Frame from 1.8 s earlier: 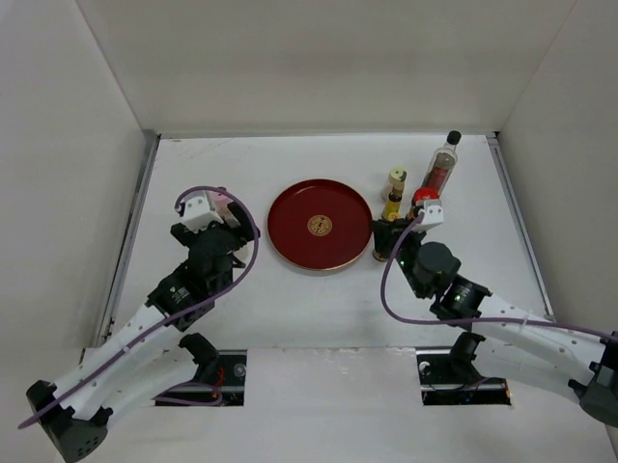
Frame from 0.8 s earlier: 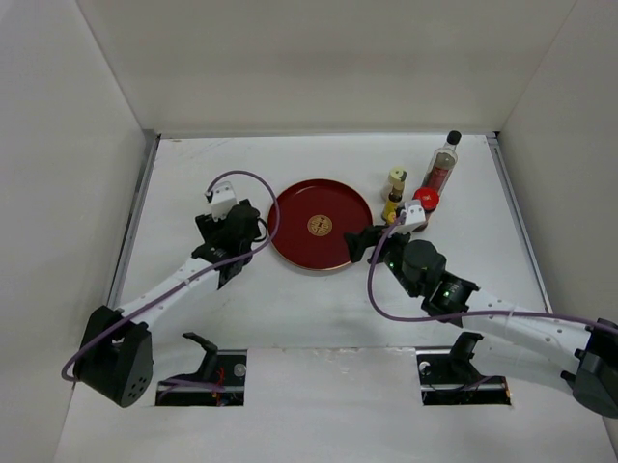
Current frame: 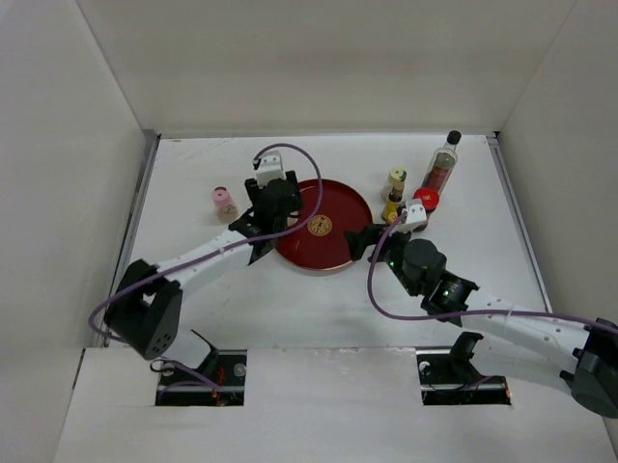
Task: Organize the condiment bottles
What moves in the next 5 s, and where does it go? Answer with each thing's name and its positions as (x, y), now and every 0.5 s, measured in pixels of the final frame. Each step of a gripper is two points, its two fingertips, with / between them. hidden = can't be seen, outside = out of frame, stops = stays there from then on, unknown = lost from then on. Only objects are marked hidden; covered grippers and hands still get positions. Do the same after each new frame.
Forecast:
yellow-capped sauce bottle: (387, 237) (387, 237) (389, 237) (391, 235) (368, 212) (331, 186) (315, 183) stops
small yellow-label bottle: (393, 202) (393, 202) (393, 202) (393, 202) hidden hidden hidden hidden hidden (393, 202) (359, 183)
robot's left gripper: (268, 193)/(290, 190) (277, 189)/(304, 187) (272, 189)/(307, 185) (256, 219)/(290, 214) (244, 229)/(275, 223) stops
robot's right gripper: (345, 230)/(374, 225) (355, 227)/(385, 223) (384, 210)/(418, 214) (391, 211)/(403, 213) (371, 179)/(384, 179) (324, 165)/(336, 163) (307, 162)/(319, 160) (311, 160)/(341, 157) (385, 186)/(408, 189) (390, 188)/(401, 190) (361, 170)/(372, 170)

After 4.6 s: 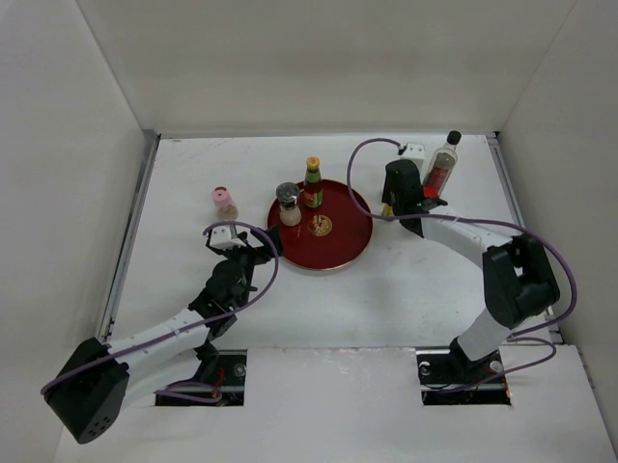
small yellow-label bottle: (393, 202) (348, 177) (339, 184) (339, 184) (339, 184) (339, 184) hidden hidden (339, 184) stops
red-lidded jar: (422, 209) (422, 209) (422, 209) (422, 209) (422, 209) hidden (322, 208) stops
robot's right gripper: (390, 188)/(401, 189) (346, 165)/(357, 164) (328, 173)/(349, 172) (380, 169)/(413, 176) (411, 199)/(442, 209) (397, 206)/(421, 210) (315, 201)/(338, 197) (307, 205)/(334, 200) (365, 166)/(398, 170) (430, 135)/(462, 145) (439, 134)/(459, 139)

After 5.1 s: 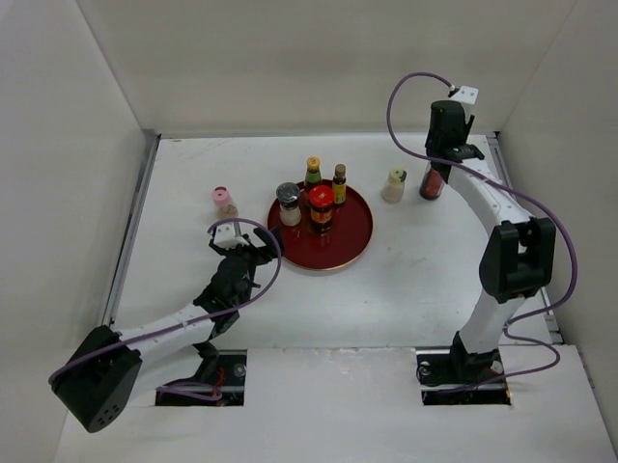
tall black-capped glass bottle: (440, 167) (448, 169) (398, 175) (348, 190) stops
cream-capped shaker: (394, 185) (394, 185) (394, 185) (394, 185) (394, 185) hidden (395, 186) (398, 188) (382, 206) (347, 231) (346, 232)
robot's left gripper: (247, 233)/(277, 227) (247, 233)/(277, 226) (246, 231)/(277, 225) (246, 230)/(276, 223) (246, 230)/(276, 223) (246, 230)/(276, 223) (246, 230)/(276, 224) (244, 230)/(274, 222) (243, 230)/(273, 222) (236, 229)/(266, 219) (219, 217)/(251, 201)
robot's right gripper: (441, 136)/(456, 140) (448, 142)/(460, 145) (397, 136)/(411, 137) (345, 164)/(358, 163) (342, 163)/(363, 162) (370, 158)/(402, 161) (387, 177)/(415, 183) (389, 172)/(406, 176) (386, 193)/(403, 197) (339, 222)/(357, 221) (330, 223)/(361, 219)

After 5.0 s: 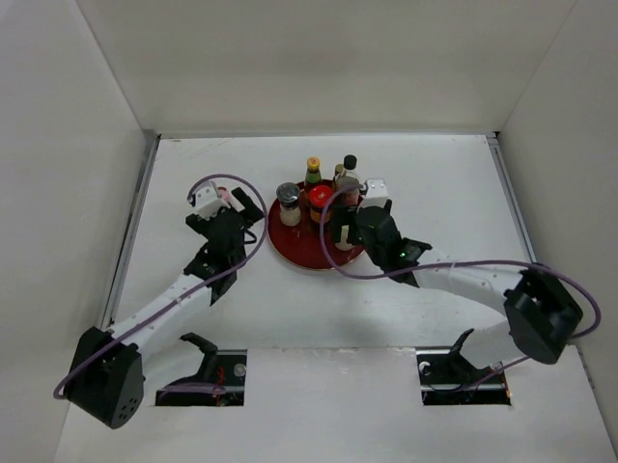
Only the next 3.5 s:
pink-capped shaker: (224, 204) hidden (230, 206) (267, 224) (298, 244) stops
robot's left gripper: (216, 214)/(247, 197) (203, 204)/(230, 189) (208, 200)/(222, 193) (261, 216)/(278, 213) (287, 232)/(303, 232) (278, 224)/(314, 222) (213, 227)/(243, 210) (219, 247)/(248, 230)
robot's right gripper: (332, 222)/(363, 218) (341, 239)/(372, 234) (341, 236)/(371, 231) (360, 226)/(389, 228) (360, 227)/(389, 230) (360, 227)/(389, 229) (379, 218)/(407, 227) (388, 219)/(414, 232)

